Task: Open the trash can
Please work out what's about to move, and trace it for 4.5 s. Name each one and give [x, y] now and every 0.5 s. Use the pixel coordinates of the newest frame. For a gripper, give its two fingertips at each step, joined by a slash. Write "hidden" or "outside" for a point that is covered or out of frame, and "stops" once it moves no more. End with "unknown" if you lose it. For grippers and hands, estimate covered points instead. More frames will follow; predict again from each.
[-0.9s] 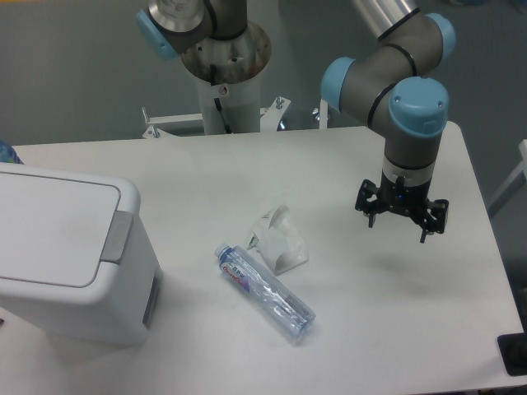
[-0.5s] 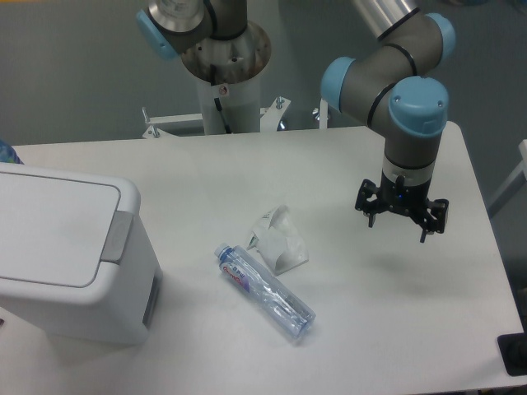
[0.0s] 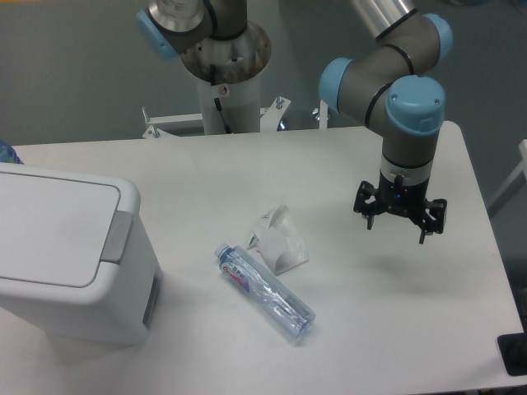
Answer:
gripper: [420, 240]/[372, 227] [415, 251]/[363, 244] [396, 247]/[340, 246] [374, 239]/[315, 240] [308, 250]/[245, 250] [219, 253]/[154, 245] [189, 254]/[125, 244] [188, 255]/[125, 247] [192, 255]/[127, 246] [322, 243]/[259, 243]

